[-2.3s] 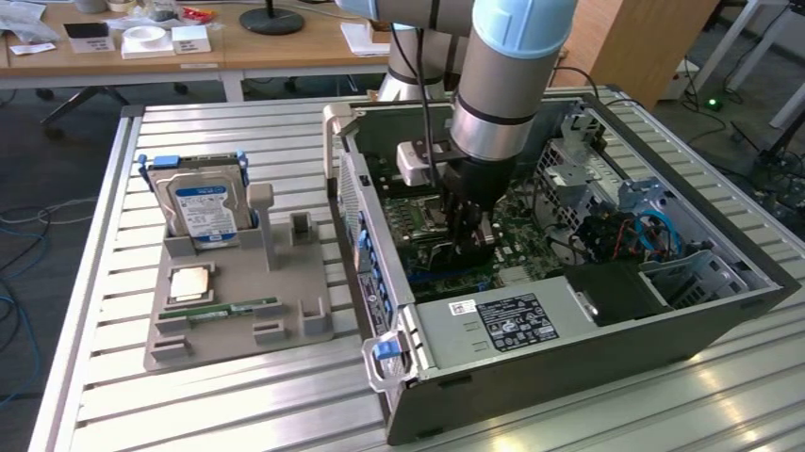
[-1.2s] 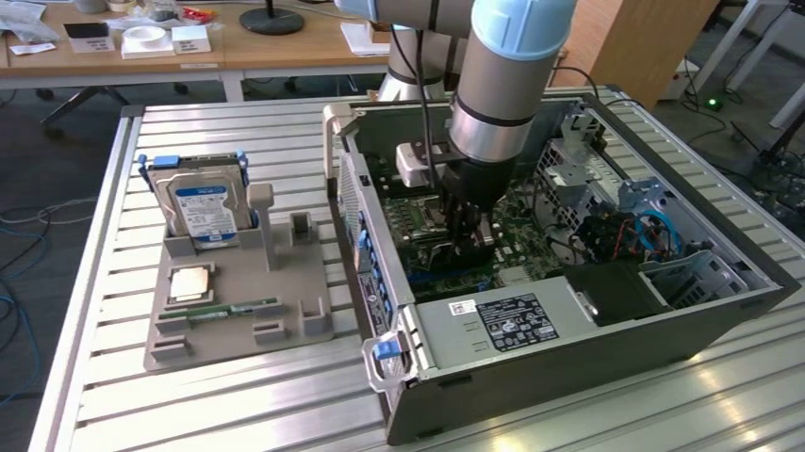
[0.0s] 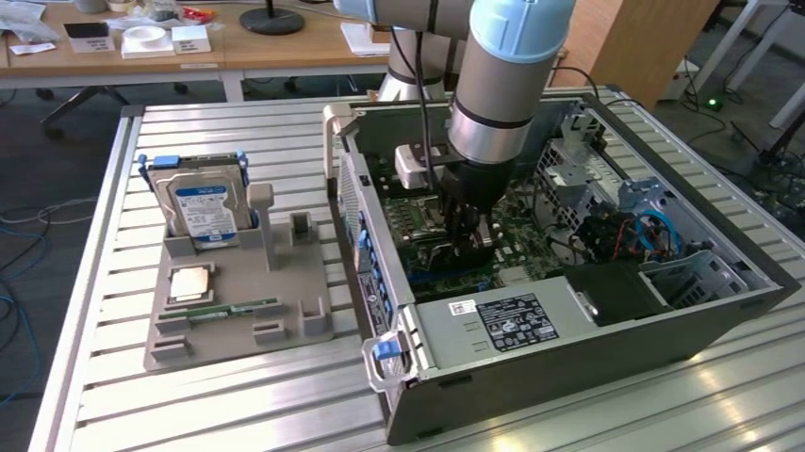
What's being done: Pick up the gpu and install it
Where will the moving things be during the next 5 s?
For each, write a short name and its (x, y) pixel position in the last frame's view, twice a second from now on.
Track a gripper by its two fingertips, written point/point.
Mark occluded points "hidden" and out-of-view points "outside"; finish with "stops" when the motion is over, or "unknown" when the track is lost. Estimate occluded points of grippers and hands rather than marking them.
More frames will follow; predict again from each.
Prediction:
gripper: (389, 251)/(393, 261) (389, 251)/(393, 261) (388, 252)/(392, 261) (388, 252)/(392, 261) (388, 252)/(392, 261) (388, 252)/(392, 261) (386, 247)/(394, 265) (384, 243)/(396, 268) (385, 241)/(397, 267) (386, 235)/(398, 261) (387, 227)/(400, 253)

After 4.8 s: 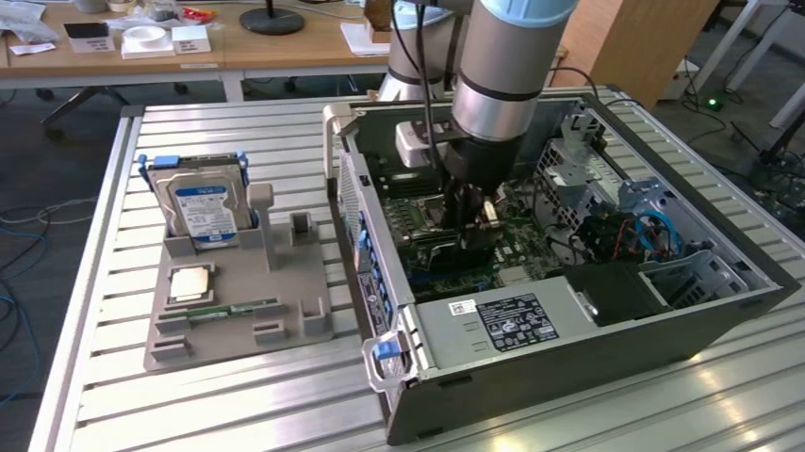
gripper: (387, 231)/(399, 256) (388, 220)/(401, 246) (390, 208)/(404, 235) (392, 198)/(406, 224) (394, 186)/(409, 213) (395, 183)/(410, 210) (395, 183)/(410, 210) (395, 183)/(410, 210) (397, 188)/(407, 207) (400, 194)/(404, 201) (402, 197)/(402, 198)

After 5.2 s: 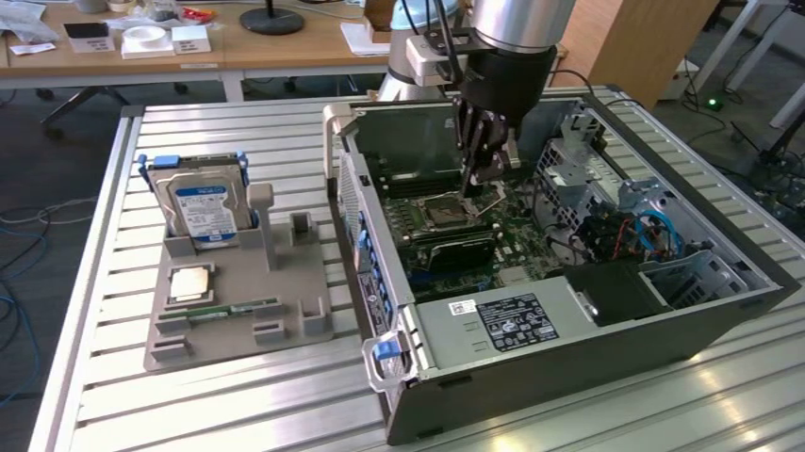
gripper: (402, 197)/(402, 198) (402, 197)/(402, 198) (400, 196)/(400, 196) (398, 200)/(398, 201) (396, 206)/(396, 206) (394, 211)/(395, 211) (393, 215)/(393, 216) (392, 220)/(392, 220) (391, 224)/(392, 224) stops

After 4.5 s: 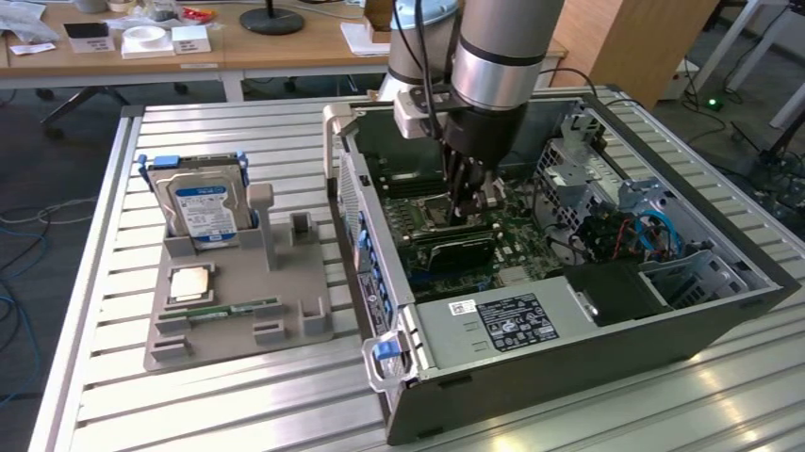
gripper: (391, 224)/(391, 225) (389, 227)/(389, 227) (388, 231)/(388, 232) (387, 231)/(387, 231) (387, 233)/(387, 233) (386, 235)/(386, 236) stops

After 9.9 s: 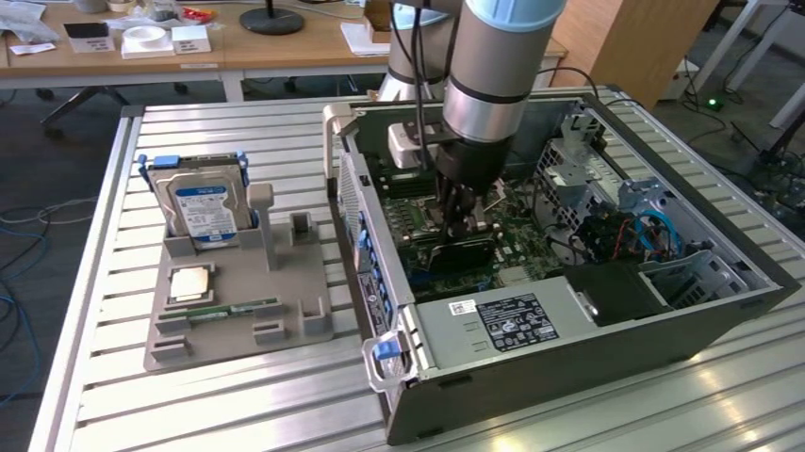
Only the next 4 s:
gripper: (386, 242)/(386, 242) (386, 240)/(387, 240) (387, 240)/(387, 240) (387, 239)/(388, 240) (388, 234)/(388, 235) (389, 226)/(389, 226) (390, 216)/(390, 217) (392, 206)/(392, 206) (393, 199)/(393, 199)

